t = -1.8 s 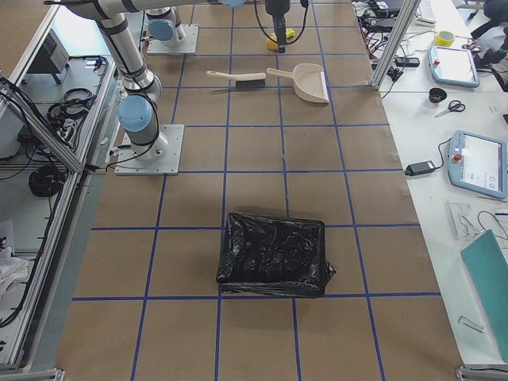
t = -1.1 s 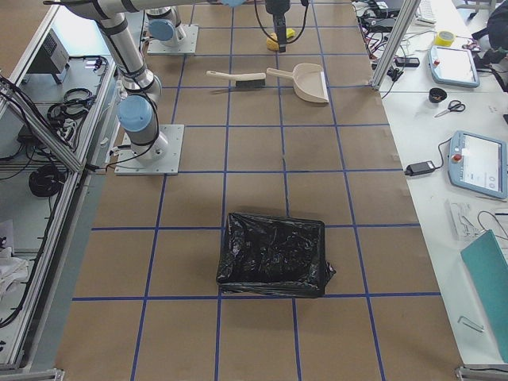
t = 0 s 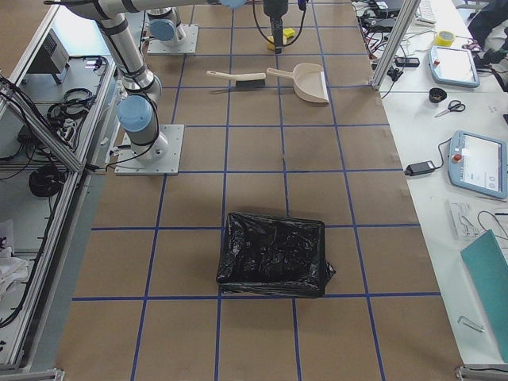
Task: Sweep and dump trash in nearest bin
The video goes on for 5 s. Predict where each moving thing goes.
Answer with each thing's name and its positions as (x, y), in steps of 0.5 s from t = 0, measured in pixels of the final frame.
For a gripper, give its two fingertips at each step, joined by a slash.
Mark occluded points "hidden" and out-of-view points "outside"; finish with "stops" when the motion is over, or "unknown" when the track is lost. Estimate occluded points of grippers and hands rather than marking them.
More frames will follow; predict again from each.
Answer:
beige dustpan: (306, 82) (306, 82) (306, 82) (306, 82) (306, 82) (306, 82) (306, 82) (306, 82) (309, 78) (313, 74) (318, 69)
robot's left gripper: outside outside outside (281, 2)/(284, 11) (288, 26)/(292, 33) (288, 46)/(289, 55) (283, 64)/(283, 74) (279, 71)/(278, 82) (276, 71)/(275, 80) (275, 74)/(274, 79) (281, 66)/(280, 70)
robot's right gripper: (277, 36)/(279, 52) (268, 38)/(270, 55) (266, 36)/(268, 53) (252, 37)/(256, 52) (229, 54)/(233, 67) (221, 65)/(225, 77) (218, 68)/(221, 80) (213, 72)/(215, 83) (213, 73)/(215, 81) stops

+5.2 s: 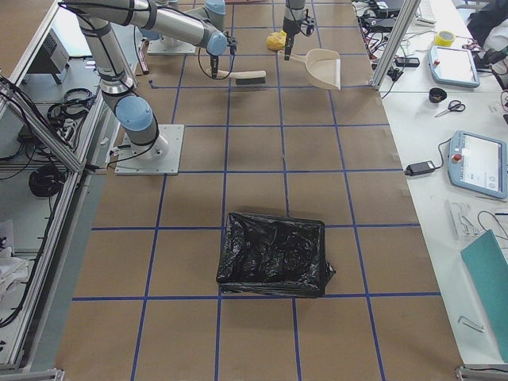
cream hand brush with dark bristles: (241, 76) (245, 73) (250, 66) (257, 58) (263, 50) (268, 45) (272, 41) (276, 36) (279, 31) (280, 32) (279, 38)
beige dustpan: (319, 67) (324, 30) (315, 14) (296, 13) (279, 12) (279, 15) stops
yellow sponge piece: (288, 33) (288, 33) (288, 33) (288, 33) (288, 33) (288, 33) (288, 33) (288, 27) (288, 21) stops
robot's left gripper: (287, 55)/(287, 59) (296, 13)/(295, 16) outside outside outside outside outside stops
robot's right gripper: (214, 74)/(214, 78) (217, 69)/(216, 73) (227, 55)/(225, 59) (236, 44)/(235, 47) (240, 38)/(237, 42) (246, 33)/(243, 36) (250, 31)/(247, 34) (251, 31)/(250, 35) (254, 33)/(255, 37) (259, 28)/(259, 32) (259, 23)/(259, 28)

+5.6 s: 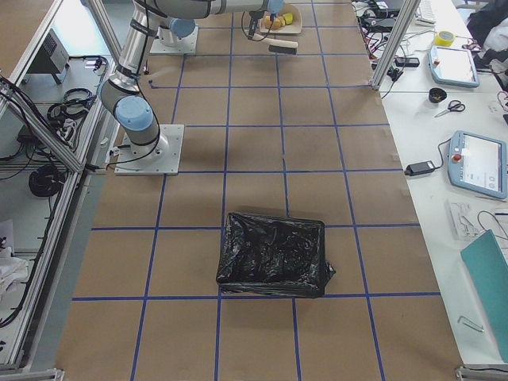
cream hand brush with dark bristles: (277, 44) (263, 59) (250, 74) (247, 77) (245, 79) stops
robot's right gripper: (250, 37)/(249, 41) (232, 53)/(232, 56) (221, 69)/(221, 72) (219, 72)/(219, 76) (218, 74)/(217, 78) (218, 74)/(218, 78) (219, 71)/(218, 79) (219, 71)/(218, 79) (219, 70)/(219, 79) (235, 53)/(234, 62) (259, 29)/(259, 41)

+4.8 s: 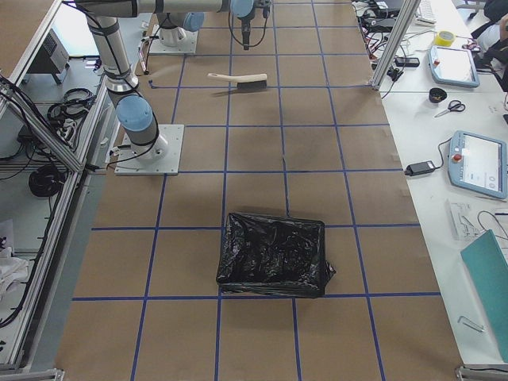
beige dustpan: hidden hidden hidden hidden hidden hidden hidden hidden hidden (323, 17) (321, 35)
robot's left gripper: outside outside outside outside outside outside outside outside outside (291, 1)/(290, 6) (290, 23)/(289, 27)
robot's right gripper: (247, 39)/(247, 50) (266, 27)/(267, 40) (265, 41)/(267, 53) (275, 38)/(277, 53) (282, 39)/(284, 55) (279, 42)/(280, 59) (278, 42)/(280, 58) (277, 42)/(279, 58) (277, 43)/(279, 60) (275, 47)/(276, 63) (275, 48)/(277, 64)

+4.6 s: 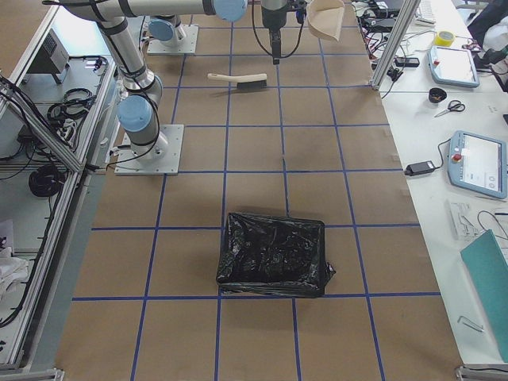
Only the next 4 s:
beige dustpan: (323, 17) (320, 41) (316, 60) (310, 73) (306, 79) (303, 81) stops
robot's left gripper: (290, 7)/(289, 11) (289, 28)/(288, 32) (285, 49)/(284, 52) (280, 62)/(279, 66) (277, 66)/(276, 70) (274, 67)/(274, 71) (271, 69)/(270, 73) (270, 64)/(270, 74) (279, 47)/(280, 57)
robot's right gripper: (275, 47)/(277, 63) (275, 48)/(277, 64) (275, 49)/(276, 65) (275, 50)/(276, 66) (274, 51)/(275, 67) (269, 57)/(271, 73) (269, 57)/(270, 73) (273, 52)/(274, 68) (276, 52)/(278, 67)

